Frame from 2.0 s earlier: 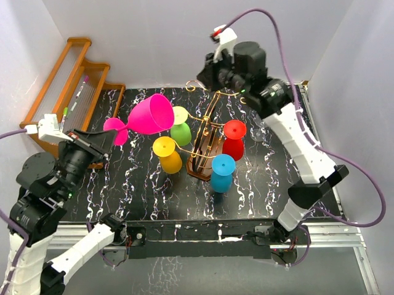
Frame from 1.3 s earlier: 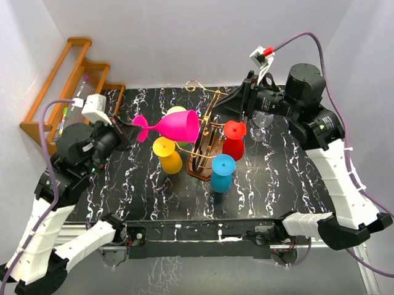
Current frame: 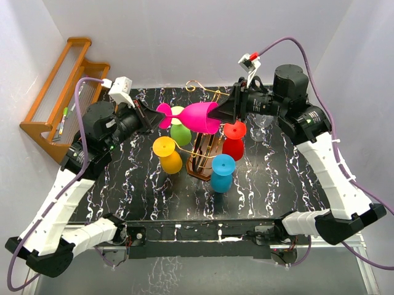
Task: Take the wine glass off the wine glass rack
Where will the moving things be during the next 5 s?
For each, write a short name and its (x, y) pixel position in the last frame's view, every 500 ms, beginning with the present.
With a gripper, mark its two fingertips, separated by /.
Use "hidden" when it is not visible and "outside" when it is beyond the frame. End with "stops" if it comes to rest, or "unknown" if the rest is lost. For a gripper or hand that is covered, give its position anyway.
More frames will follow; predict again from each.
magenta plastic wine glass: (194, 117) (198, 109) (210, 81) (258, 56) (289, 99) (288, 120) (287, 125) stops
robot's left gripper: (164, 115)/(164, 115) (158, 113)/(171, 113) (128, 118)/(148, 115) (125, 127)/(143, 123) (130, 134)/(148, 130) (132, 135)/(150, 132) stops
robot's right gripper: (208, 113)/(212, 110) (211, 107)/(212, 107) (226, 79)/(226, 79) (270, 59)/(271, 59) (301, 108)/(302, 108) (297, 124)/(300, 126) (293, 116)/(297, 119) (251, 101)/(257, 104) (245, 121)/(251, 123) (241, 135)/(246, 138) (237, 133)/(241, 135)

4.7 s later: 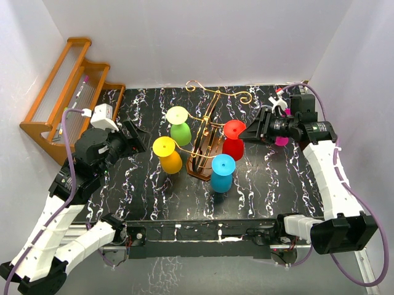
red plastic wine glass: (234, 140) (238, 138) (241, 136) (241, 134) (241, 127) (233, 129) (234, 134) (253, 129) (241, 89) (215, 79) (207, 79)
robot's left gripper: (133, 137)/(149, 134) (133, 137)/(149, 134) (133, 137)/(150, 134) (133, 137)/(150, 134) (133, 137)/(149, 134) (133, 138)/(150, 134) (135, 138)/(151, 134) (137, 133)/(157, 128) (146, 122)/(162, 118) (151, 119)/(159, 110) (170, 126)/(175, 111)
robot's right gripper: (239, 136)/(243, 139) (237, 132)/(239, 134) (238, 131)/(238, 131) (239, 127)/(239, 128) (242, 120)/(242, 120) (238, 119)/(238, 119) (232, 129)/(232, 129) (245, 129)/(246, 129) (251, 95)/(252, 95) (191, 112)/(191, 111) (199, 112)/(199, 112)

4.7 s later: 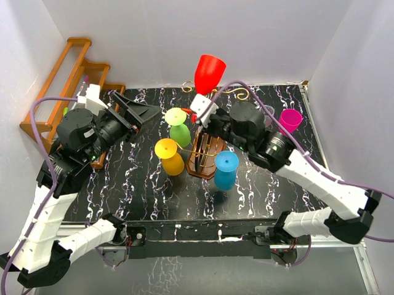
red plastic wine glass: (206, 82) (207, 77) (197, 86) (186, 93) (174, 100) (151, 117) (159, 120) (174, 115) (181, 111) (191, 100) (224, 78)
robot's left gripper: (153, 122)/(160, 110) (174, 126)/(178, 111) (176, 122)/(178, 109) (181, 121)/(181, 120) (156, 122)/(156, 122) (125, 136)/(125, 136) (129, 135)/(129, 135) (147, 124)/(147, 124) (156, 120)/(156, 120) (146, 125)/(159, 118) (123, 130)/(137, 120)
robot's right gripper: (198, 113)/(198, 113) (196, 115)/(196, 114) (188, 124)/(188, 123) (187, 126)/(188, 124) (207, 136)/(216, 124) (212, 90)/(217, 87) (201, 88)/(208, 84) (202, 100)/(206, 95) (194, 108)/(197, 103) (191, 106)/(191, 105) (253, 61)/(253, 61)

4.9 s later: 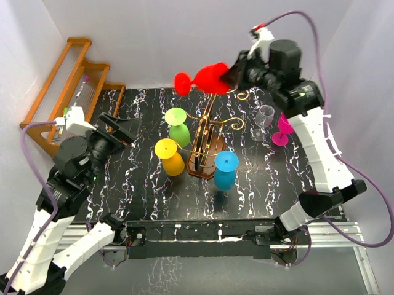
red plastic wine glass: (206, 79) (296, 75) (281, 116) (269, 138) (264, 138) stops
robot's left gripper: (126, 130)/(140, 119) (129, 127)/(144, 117) (141, 108)/(157, 100) (144, 105)/(159, 97) (135, 118)/(150, 106) (137, 119)/(150, 107) (154, 119)/(160, 111) (159, 120)/(165, 114) (169, 121)/(172, 117) (172, 120)/(172, 119) (172, 119)/(172, 119)
robot's right gripper: (221, 77)/(221, 77) (309, 80)/(309, 80) (297, 117)/(297, 117) (281, 139)/(282, 139) (277, 135)/(280, 136) (272, 124)/(277, 125) (259, 107)/(262, 108) (245, 104)/(248, 104) stops

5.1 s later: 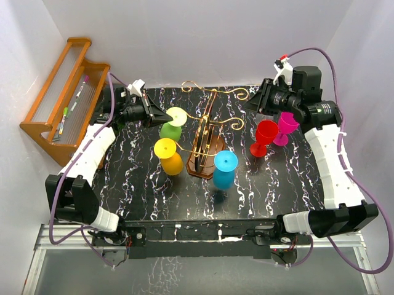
green plastic wine glass: (173, 126) (177, 120) (173, 120) (176, 117) (179, 118) (181, 123) (182, 124) (180, 112) (182, 112) (189, 118) (191, 116)
robot's left gripper: (172, 119)/(172, 119) (173, 113)/(173, 113) (171, 112)/(171, 112) (172, 107)/(172, 107) (176, 109)/(176, 109) (176, 119)/(176, 119) (171, 122)/(171, 122) (162, 118)/(162, 118) (149, 143)/(149, 143) (155, 141)/(155, 141) (165, 136)/(151, 150)
robot's right gripper: (243, 106)/(245, 106) (244, 105)/(246, 106) (244, 106)/(245, 107) (243, 106)/(245, 107) (243, 106)/(245, 106) (243, 105)/(245, 106) (243, 104)/(245, 104) (239, 98)/(241, 98) (230, 103)/(226, 96) (217, 127)/(209, 116) (211, 131)/(210, 130)

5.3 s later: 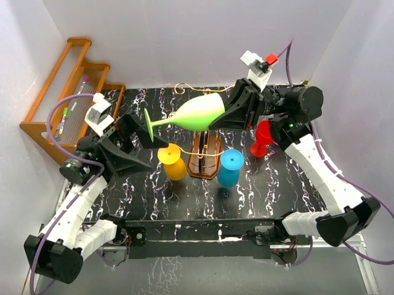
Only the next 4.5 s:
green plastic wine glass: (191, 114) (282, 81) (324, 84) (308, 122) (297, 142) (290, 144) (283, 146) stops
robot's left gripper: (166, 147)/(151, 168) (164, 132)/(162, 151) (155, 95)/(168, 93) (148, 107)/(162, 101) (142, 123)/(157, 119) (138, 135)/(153, 132) (137, 136)/(153, 133) (139, 136)/(154, 132) (150, 156)/(159, 153) (161, 162)/(166, 159)
robot's right gripper: (208, 124)/(207, 124) (268, 35)/(269, 35) (319, 102)/(319, 102) (298, 133)/(299, 133) (286, 140)/(287, 140) (281, 144)/(281, 144) (277, 141)/(280, 142) (281, 116)/(284, 117) (255, 97)/(258, 98) (251, 91)/(253, 91)

